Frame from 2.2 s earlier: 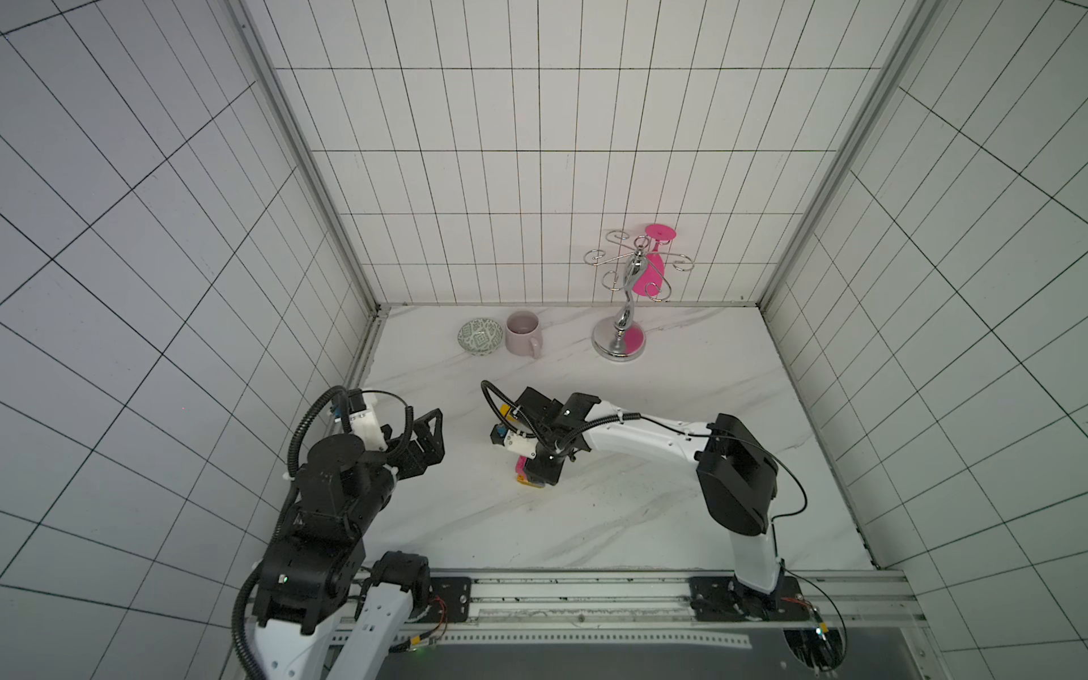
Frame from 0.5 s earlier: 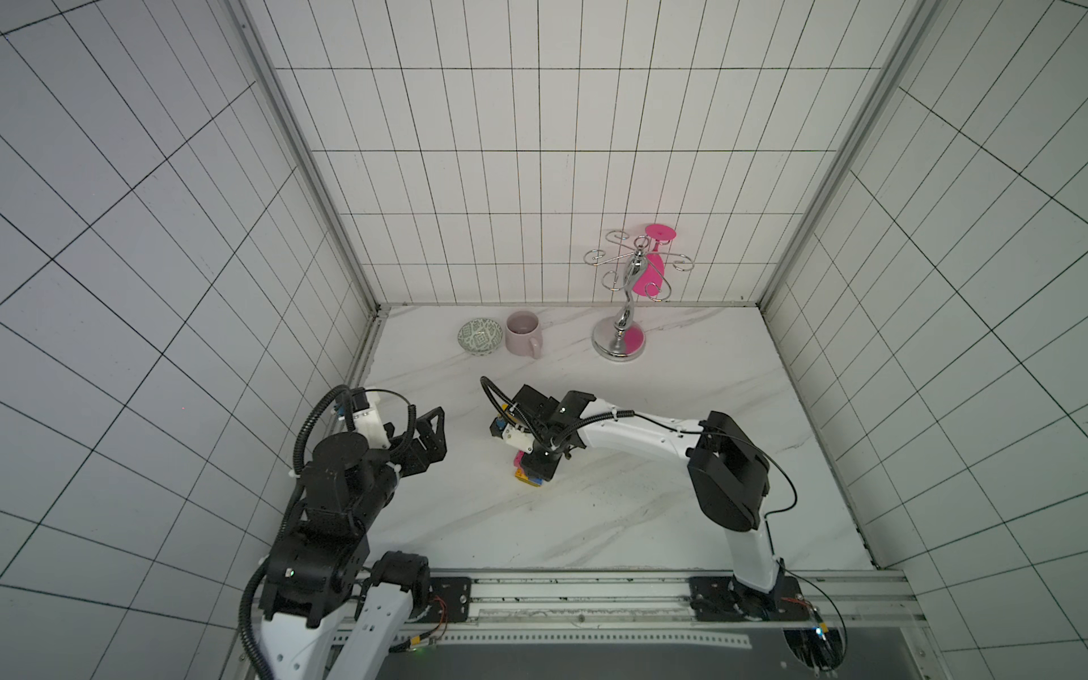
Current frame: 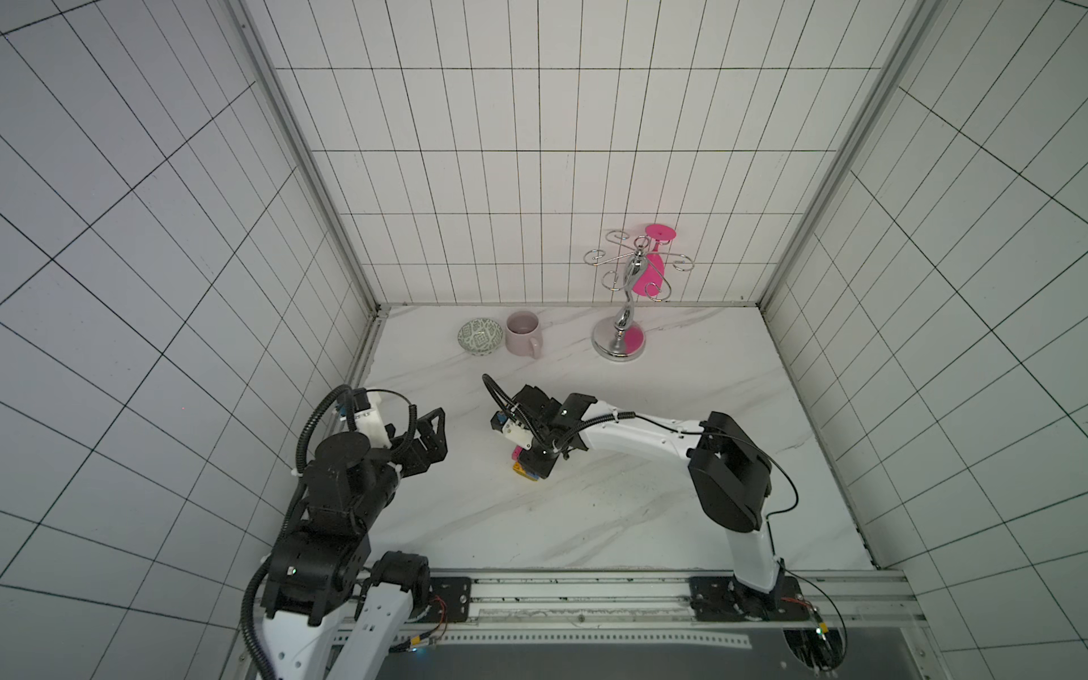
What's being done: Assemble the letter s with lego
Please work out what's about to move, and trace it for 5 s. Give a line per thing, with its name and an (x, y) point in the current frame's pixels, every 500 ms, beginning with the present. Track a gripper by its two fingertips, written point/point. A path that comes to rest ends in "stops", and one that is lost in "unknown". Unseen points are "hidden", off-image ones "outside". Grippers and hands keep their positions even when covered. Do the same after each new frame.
robot's left gripper: (395, 425)/(441, 411) (394, 426)/(440, 410) (393, 427)/(439, 411) (394, 427)/(440, 411) (395, 428)/(440, 412) (412, 420)/(455, 404) (479, 404)/(512, 421) (505, 387)/(514, 414) (510, 403)/(512, 427) (517, 411)/(518, 423) (517, 412)/(518, 421)
robot's right gripper: (528, 467)/(535, 455) (527, 468)/(534, 455) (528, 467)/(535, 455) (528, 464)/(537, 450) (536, 473)/(550, 448) (549, 435)/(570, 413) (573, 426)/(592, 412) stops

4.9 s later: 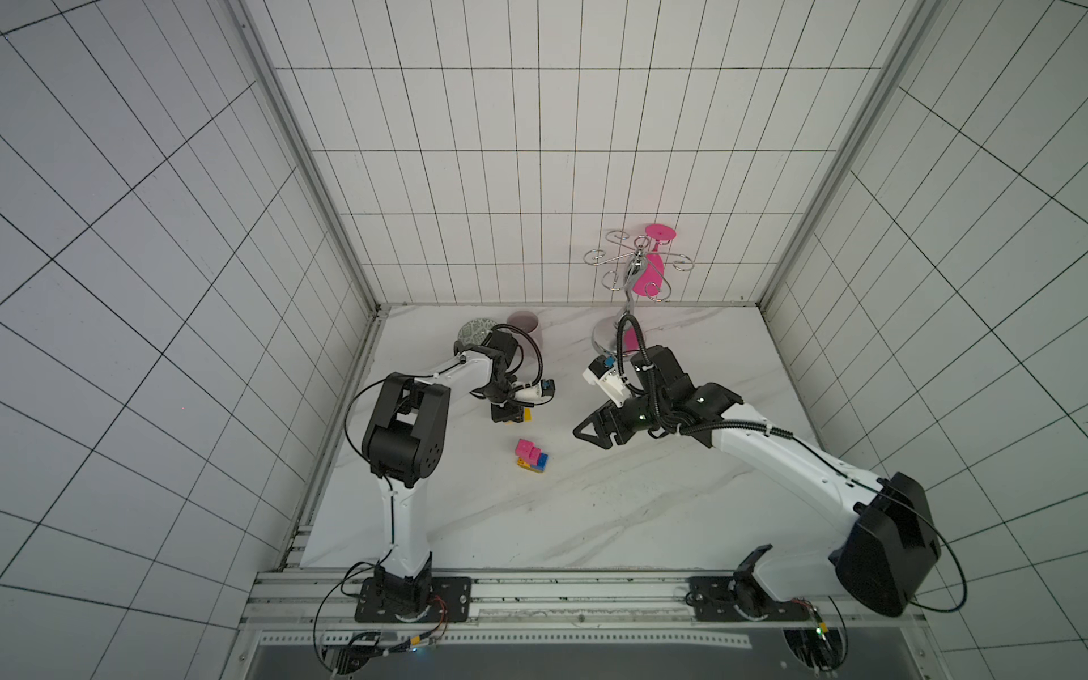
yellow lego brick: (519, 411) (498, 437) (497, 435) (498, 437) (497, 426) (495, 414) (498, 422) (496, 427) (499, 431) (509, 433) (513, 431)
robot's left gripper: (520, 412)/(521, 421) (496, 435)/(498, 444) (492, 434)/(496, 452) (490, 437)/(494, 453) (490, 437)/(492, 445) (492, 411)/(496, 420) (490, 423)/(494, 433) (487, 430)/(491, 440) (488, 430)/(492, 440) (507, 435)/(509, 446) (507, 428)/(509, 438)
robot's right gripper: (575, 433)/(592, 419) (574, 432)/(591, 419) (573, 432)/(590, 419) (574, 435)/(591, 422) (576, 444)/(591, 428) (556, 491)/(565, 465) (539, 477)/(548, 451) (530, 476)/(538, 450) (531, 468)/(537, 451) (554, 482)/(559, 464) (547, 474)/(555, 450)

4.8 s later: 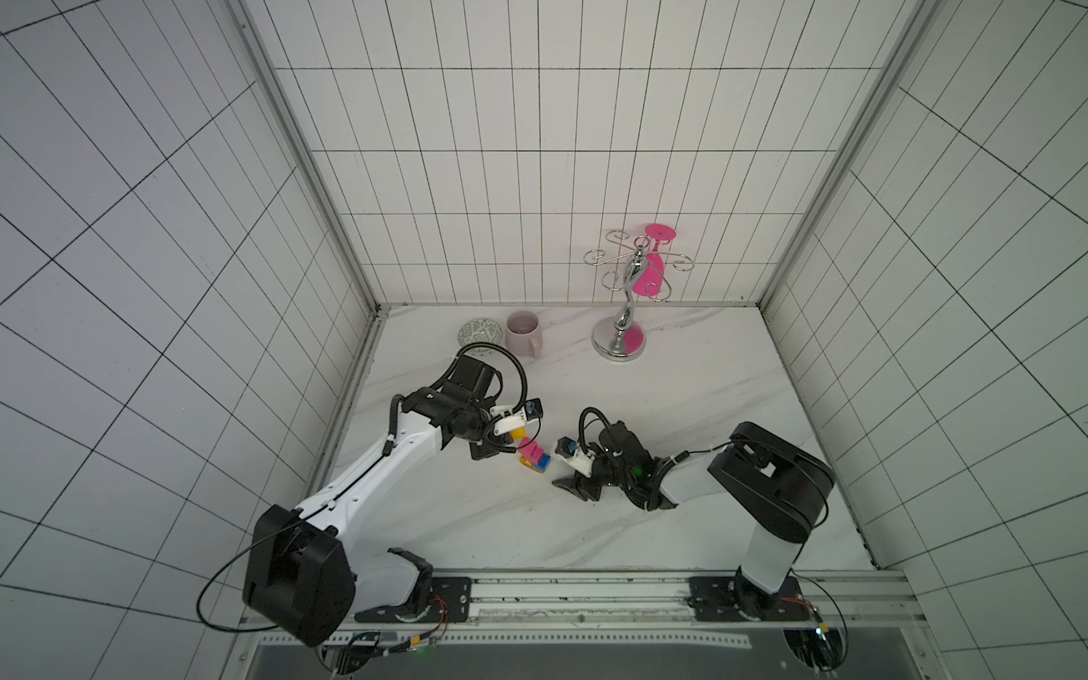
yellow lego brick: (515, 432) (511, 430) (510, 430) (512, 431) (521, 437) (529, 443) (529, 442) (530, 443) (536, 441) (542, 441) (549, 449)
robot's left gripper: (508, 431)/(510, 441) (504, 427)/(506, 438) (502, 428)/(505, 438) (502, 428)/(504, 439) (516, 451)/(516, 462) (528, 445)/(527, 456) (525, 440)/(525, 450) (525, 442)/(525, 452) (526, 445)/(525, 456) (538, 443)/(536, 453) (545, 449)/(543, 459)
robot's right gripper: (554, 482)/(561, 458) (535, 462)/(544, 438) (533, 465)/(539, 446) (531, 461)/(535, 448) (547, 469)/(550, 455) (548, 475)/(551, 457) (551, 473)/(555, 450) (551, 471)/(553, 454) stops

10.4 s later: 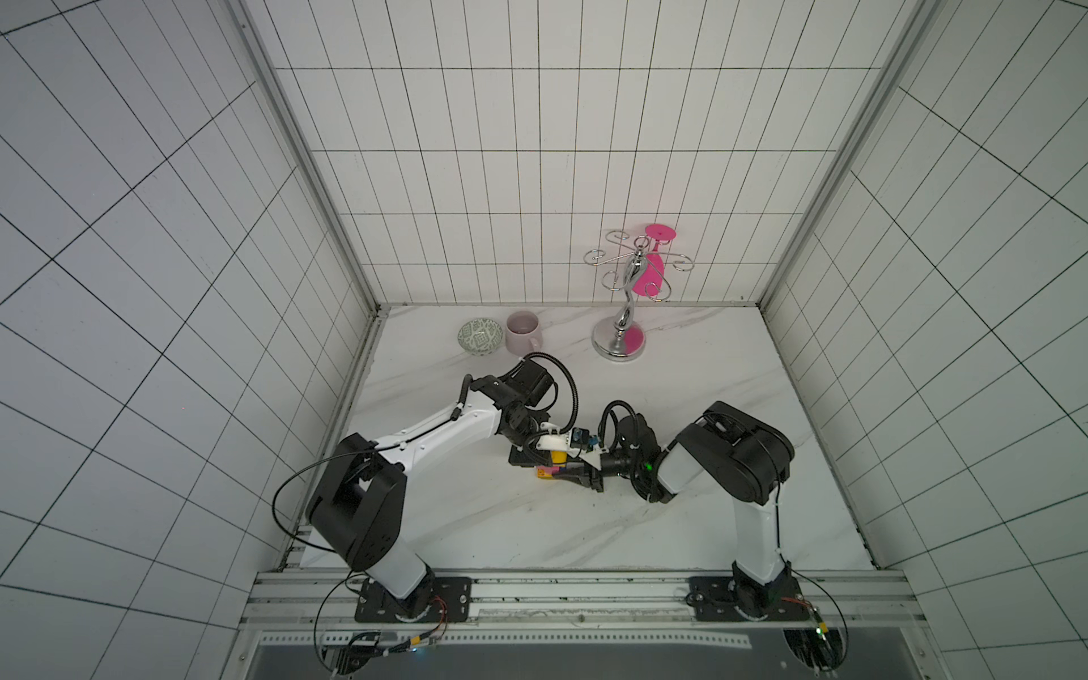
robot's left gripper: (552, 456)/(550, 466) (552, 456)/(550, 466) (553, 456)/(551, 466) (553, 456)/(551, 466) (553, 456)/(551, 466) (552, 457)/(551, 467) (553, 455)/(552, 465) (559, 451)/(557, 468) (566, 435)/(562, 478) (537, 435)/(540, 478) (524, 427)/(533, 471)

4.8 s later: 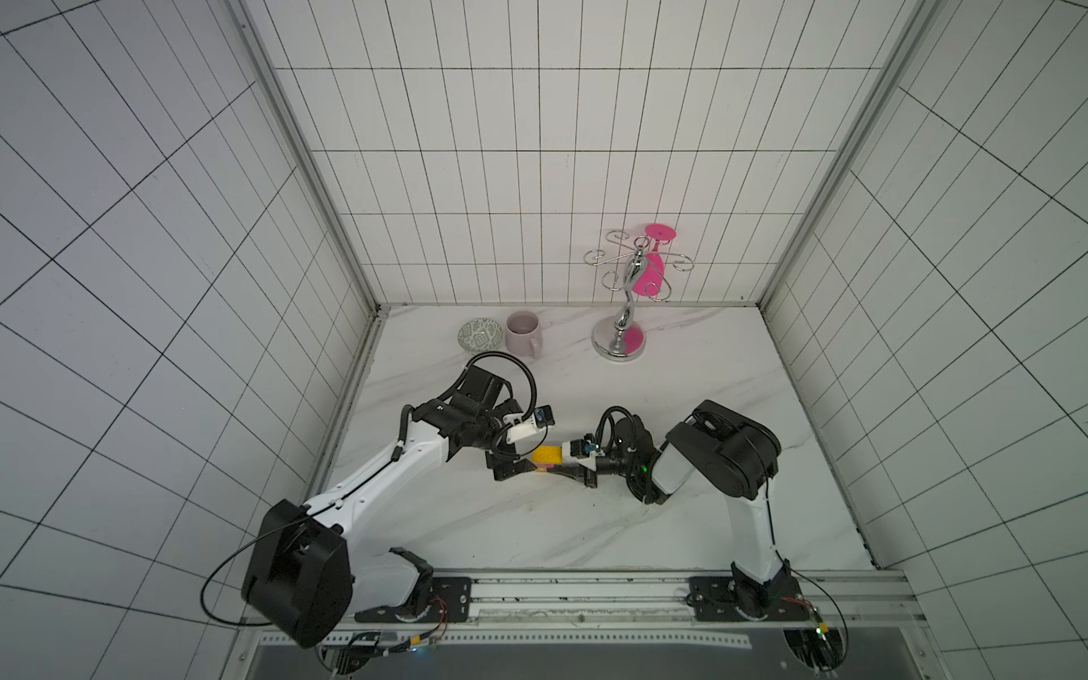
robot's left gripper: (526, 424)/(534, 468) (522, 424)/(532, 467) (518, 419)/(531, 461) (513, 439)/(523, 484) (527, 444)/(535, 482) (529, 444)/(537, 481) (527, 435)/(542, 472) (498, 404)/(533, 427) (502, 460)/(532, 442) (494, 439)/(525, 426) (487, 422)/(522, 415)
robot's right gripper: (549, 469)/(550, 454) (550, 477)/(551, 453) (555, 483)/(559, 442) (578, 473)/(587, 429) (598, 473)/(607, 424) (598, 479)/(605, 431) (598, 483)/(604, 434) (583, 450)/(597, 435) (590, 458)/(606, 453) (559, 491)/(566, 488) (553, 492)/(556, 491)

